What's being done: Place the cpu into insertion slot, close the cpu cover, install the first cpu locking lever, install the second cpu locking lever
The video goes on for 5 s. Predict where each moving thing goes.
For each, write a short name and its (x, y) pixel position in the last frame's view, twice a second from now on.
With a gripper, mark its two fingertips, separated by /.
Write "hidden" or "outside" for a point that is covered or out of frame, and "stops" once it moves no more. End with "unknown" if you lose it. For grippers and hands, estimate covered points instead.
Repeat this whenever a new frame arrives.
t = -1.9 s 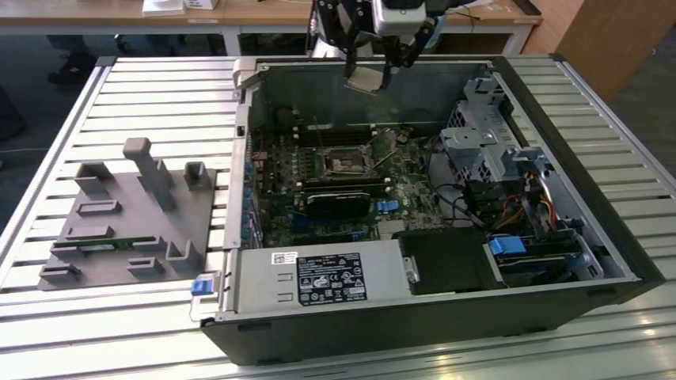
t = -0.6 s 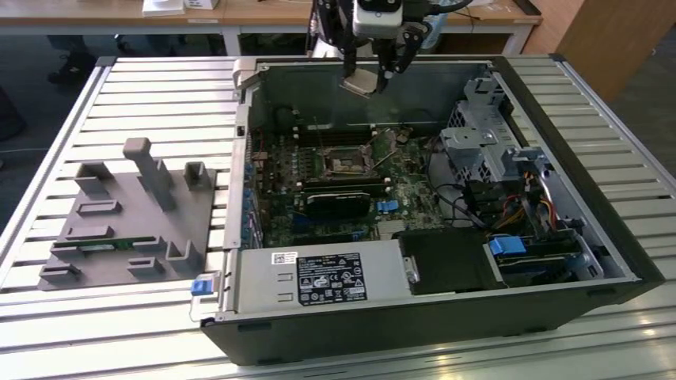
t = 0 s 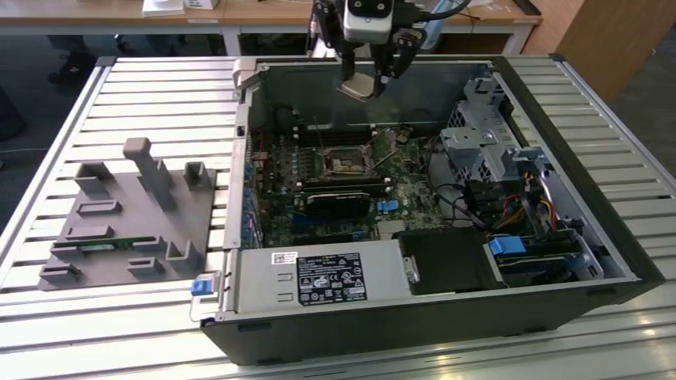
silver cpu chip: (359, 87) (358, 90) (358, 92) (358, 94) (358, 96) (357, 98) (357, 99) stops
gripper: (376, 101)/(349, 88) (375, 105)/(350, 91) (375, 108)/(351, 93) (374, 110)/(352, 94) (373, 113)/(353, 96) (373, 115)/(355, 97) (372, 117)/(356, 98) (371, 118)/(356, 99) (370, 119)/(357, 100) stops

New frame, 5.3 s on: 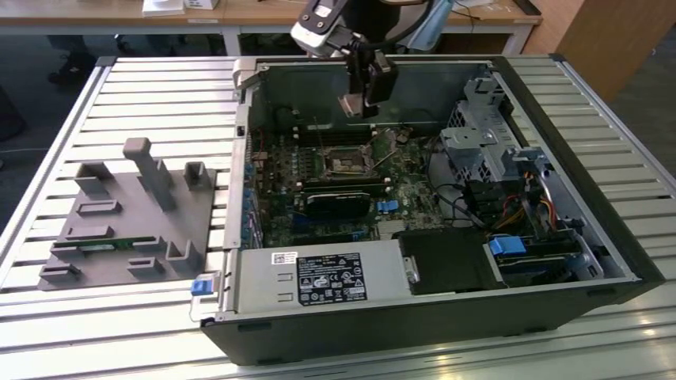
silver cpu chip: (354, 104) (354, 107) (353, 109) (353, 111) (353, 113) (352, 115) (352, 118) (351, 120) (351, 123) stops
gripper: (367, 123)/(357, 103) (366, 124)/(357, 104) (365, 125)/(356, 105) (363, 129)/(356, 108) (363, 131)/(356, 111) (363, 133)/(356, 113) (362, 135)/(355, 115) (361, 137)/(354, 117) (361, 139)/(354, 120) stops

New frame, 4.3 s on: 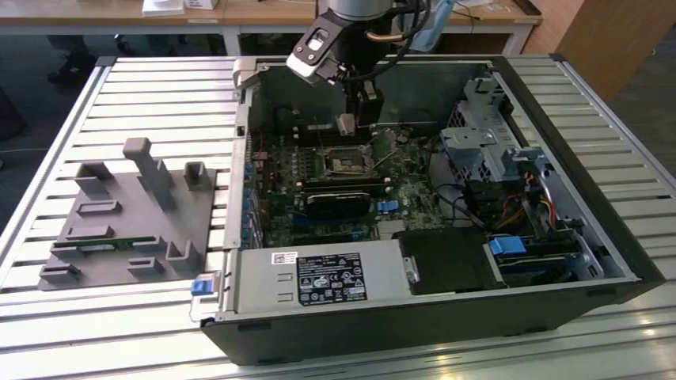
gripper: (360, 141)/(353, 122) (360, 143)/(353, 123) (360, 145)/(353, 125) (360, 146)/(353, 127) (359, 148)/(353, 128) (359, 149)/(352, 130) (359, 151)/(352, 131) stops

